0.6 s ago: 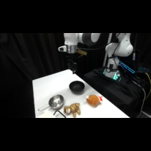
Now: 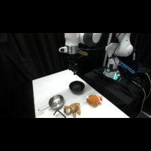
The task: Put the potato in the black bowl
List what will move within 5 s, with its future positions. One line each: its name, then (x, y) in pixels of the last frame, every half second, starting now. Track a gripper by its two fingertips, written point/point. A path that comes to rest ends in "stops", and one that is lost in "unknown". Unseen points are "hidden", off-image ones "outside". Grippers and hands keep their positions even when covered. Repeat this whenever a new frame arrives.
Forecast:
brown plush potato with red hat: (94, 100) (94, 100) (94, 100) (94, 100) (94, 101) (94, 101) (92, 96) (89, 89) (87, 82) (83, 82) (79, 82)
robot gripper: (70, 70)/(74, 75) (77, 75)/(83, 81) (84, 81)/(91, 87) (89, 86)/(97, 93) (89, 92)/(98, 99) (89, 97)/(98, 104) (88, 95)/(96, 101) (86, 88)/(93, 93) (84, 81)/(89, 86) (80, 81)/(85, 85) (77, 81)/(81, 84)

